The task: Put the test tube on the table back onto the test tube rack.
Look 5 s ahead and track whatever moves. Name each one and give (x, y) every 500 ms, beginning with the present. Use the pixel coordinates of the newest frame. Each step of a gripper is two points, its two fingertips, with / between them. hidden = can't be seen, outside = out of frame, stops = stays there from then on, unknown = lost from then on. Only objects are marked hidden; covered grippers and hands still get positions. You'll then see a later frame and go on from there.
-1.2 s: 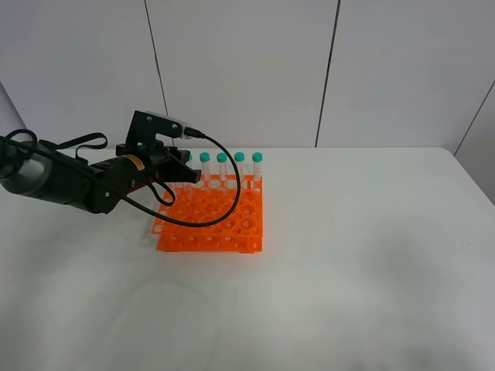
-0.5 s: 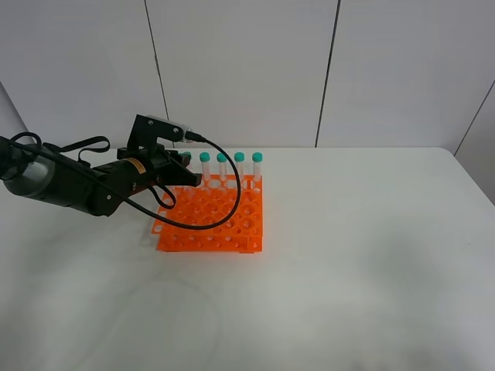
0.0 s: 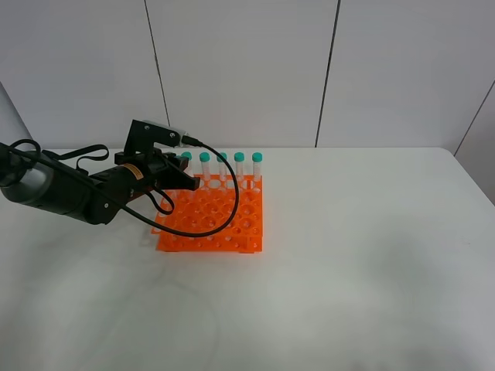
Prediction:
black robot gripper: (198, 184)/(188, 163) (199, 183)/(188, 163) (200, 183)/(189, 162) (200, 183)/(189, 162) (200, 184)/(190, 163) (202, 188)/(192, 166) (202, 190)/(195, 169) (202, 189)/(197, 168) (203, 181)/(198, 161) (193, 160)/(187, 140) (166, 144)/(157, 126)

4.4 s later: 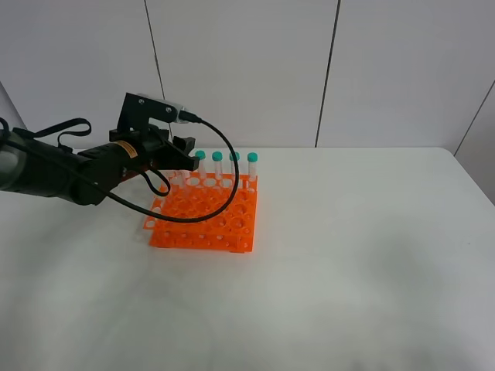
black robot gripper: (198, 164)/(193, 143) (171, 147)/(163, 128) (137, 134)/(124, 118) (92, 125)/(75, 116) (79, 146)/(63, 140) (47, 154)/(31, 148) (26, 156)/(9, 150) outside outside outside outside

